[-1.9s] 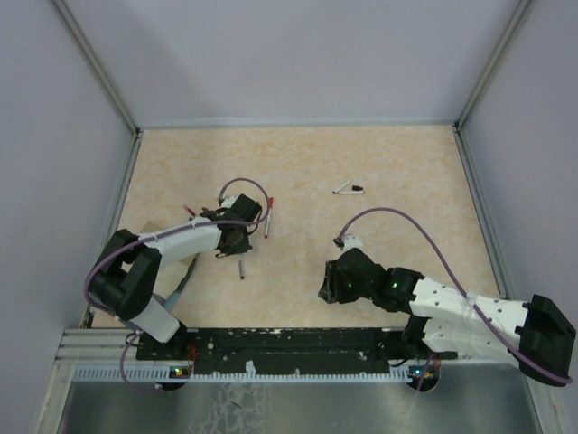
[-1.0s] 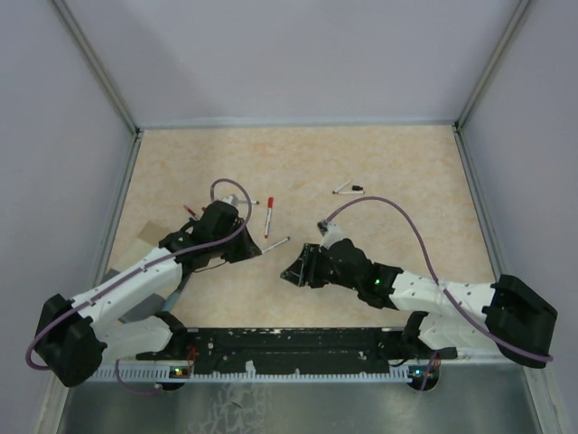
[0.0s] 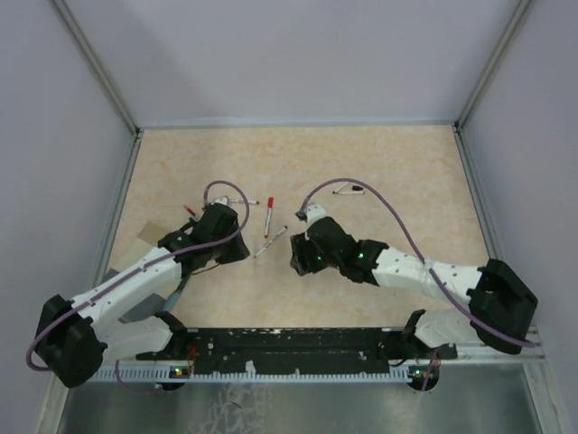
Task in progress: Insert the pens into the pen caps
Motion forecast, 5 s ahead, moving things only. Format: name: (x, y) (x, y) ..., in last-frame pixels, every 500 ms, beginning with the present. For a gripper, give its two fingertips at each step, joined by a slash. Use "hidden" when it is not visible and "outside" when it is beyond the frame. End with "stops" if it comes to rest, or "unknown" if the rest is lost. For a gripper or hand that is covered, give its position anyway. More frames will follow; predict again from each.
white pen with blue end: (270, 242) (270, 242) (270, 242) (270, 243) (274, 251) (288, 259) (304, 267) (315, 271) (326, 275) (330, 276) (331, 276)
robot's left gripper: (241, 254)/(247, 252) (229, 257)/(236, 255) (225, 261)/(232, 259) (217, 259)/(226, 257) (216, 260)/(225, 257) (216, 260)/(225, 257) (225, 259)/(234, 256) (226, 258)/(237, 255) (190, 228)/(201, 223) (172, 229)/(182, 224) (184, 224)/(190, 220)
robot's right gripper: (292, 263)/(305, 257) (271, 246)/(277, 232) (271, 246)/(273, 232) (272, 248)/(274, 236) (276, 249)/(276, 245) (283, 263)/(283, 261) (305, 274)/(307, 273) (309, 272)/(311, 272) (325, 277)/(329, 276) (326, 275)/(334, 273) (326, 276)/(334, 273)

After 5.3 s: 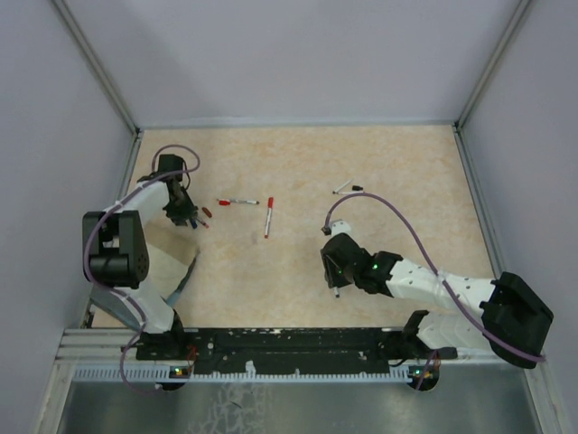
white pen with blue end: (331, 276) (331, 276) (331, 276) (331, 276) (331, 276) (331, 276) (331, 276) hidden hidden (303, 261) (289, 260)
blue pen cap: (193, 223) (193, 223) (198, 223) (230, 235) (272, 260) (281, 270) (289, 278) (289, 278) (289, 278) (289, 278) hidden
robot's left gripper: (186, 224)/(192, 220) (190, 224)/(193, 221) (188, 223)/(189, 222) (235, 236)/(236, 236) (280, 263)/(280, 263) (286, 277)/(291, 277) (279, 265)/(288, 264) (266, 265)/(276, 265) (262, 266)/(272, 265) (273, 261)/(288, 260) (280, 262)/(294, 260)
robot's right gripper: (326, 276)/(334, 274) (326, 277)/(334, 274) (327, 275)/(335, 272) (329, 272)/(337, 270) (325, 273)/(334, 271) (330, 278)/(340, 277) (333, 287)/(345, 286) (329, 292)/(338, 290) (334, 291)/(336, 291) (311, 281)/(313, 280) (283, 278)/(284, 278)

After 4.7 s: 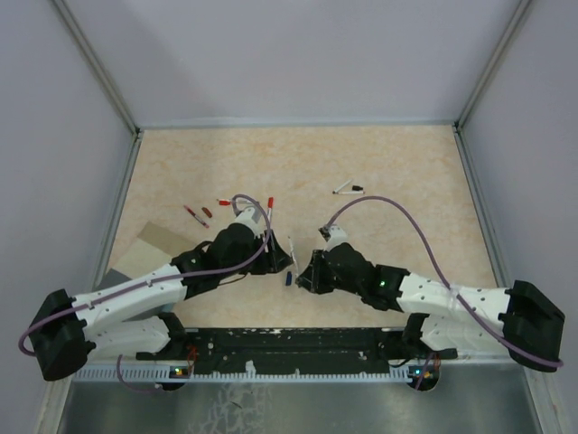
white pen with blue end: (294, 260) (284, 260) (273, 259) (263, 259) (249, 263) (236, 269) (230, 272) stops
robot's left gripper: (277, 260)/(292, 260) (286, 262)/(290, 262) (283, 262)/(284, 262) (273, 261)/(274, 261) (257, 264)/(259, 265) (245, 271)/(247, 271) (240, 274)/(241, 273) stops
robot's right gripper: (297, 280)/(299, 280) (280, 278)/(282, 278) (285, 280)/(291, 279) (305, 283)/(313, 277) (298, 291)/(298, 282) (285, 284)/(282, 278) (286, 286)/(278, 275) (290, 287)/(282, 276) (288, 283)/(283, 275) (288, 278)/(287, 275) (311, 276)/(312, 274)

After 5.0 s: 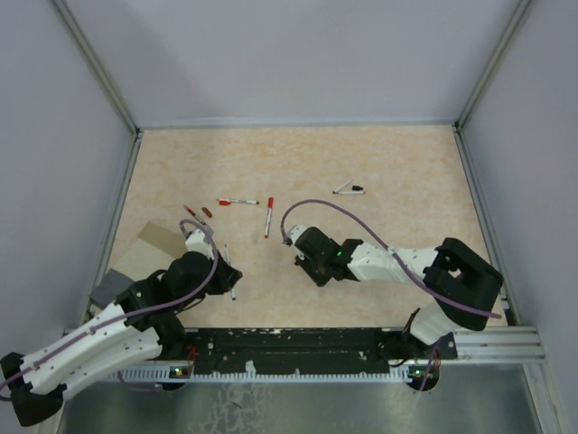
white pen with blue end: (230, 272) (235, 271) (236, 271) (238, 270) (243, 270) (242, 270) (240, 270) (256, 271) (285, 272) (293, 271) (299, 272)
blue pen cap: hidden (324, 285) (325, 285) (325, 285) (333, 283) hidden hidden (334, 275) (319, 277) (315, 272) (312, 267)
robot's left gripper: (239, 274)/(240, 274) (244, 273)/(245, 273) (245, 273)/(246, 273) (247, 273)/(249, 273) (252, 273)/(253, 273) (249, 271)/(251, 271) (248, 271)/(249, 271) (263, 274)/(264, 274) (294, 278)/(295, 278) (302, 277)/(303, 278) (308, 278)/(309, 278)
robot's right gripper: (314, 277)/(315, 275) (319, 282)/(327, 279) (323, 280)/(324, 280) (325, 280)/(325, 280) (332, 278)/(333, 278) (349, 273)/(350, 273) (349, 270)/(349, 270) (335, 269)/(335, 269) (318, 272)/(318, 272) (317, 259)/(318, 259) (312, 262)/(312, 261)

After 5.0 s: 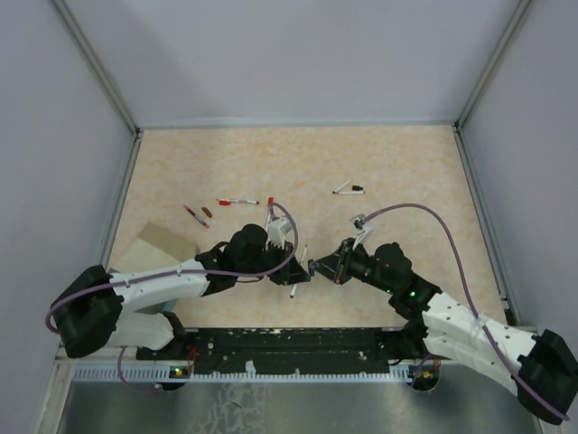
blue pen cap: (312, 268) (309, 270) (306, 272) (305, 273) (304, 273) (304, 274) (303, 276) (301, 278) stops
robot's right gripper: (311, 262)/(312, 262) (308, 265)/(308, 265) (305, 267)/(305, 267) (303, 269)/(304, 268) (302, 269)/(303, 268) (301, 269)/(303, 268) (299, 272)/(301, 271) (297, 274)/(298, 273) stops

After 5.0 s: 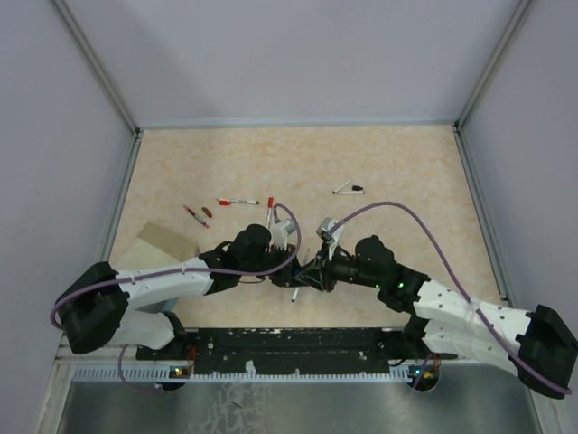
blue pen cap: (297, 277) (302, 270) (308, 262) (319, 248) (329, 233) (326, 235) (322, 238) (320, 240) (319, 242) stops
robot's left gripper: (311, 283)/(312, 283) (312, 283)/(312, 283) (313, 275)/(314, 275) (313, 277)/(313, 277) (317, 281)/(318, 282) (318, 282)/(318, 282) (318, 281)/(318, 282) (318, 280)/(319, 281) (318, 280)/(319, 281) (318, 278)/(319, 278) (320, 272)/(321, 272)
robot's right gripper: (295, 276)/(297, 272) (295, 275)/(297, 274) (308, 260)/(309, 260) (339, 233)/(340, 233) (331, 226)/(331, 227) (321, 232)/(321, 232) (323, 232)/(323, 232) (322, 233)/(322, 233) (319, 237)/(319, 237) (317, 241)/(317, 241) (315, 242)/(315, 242)

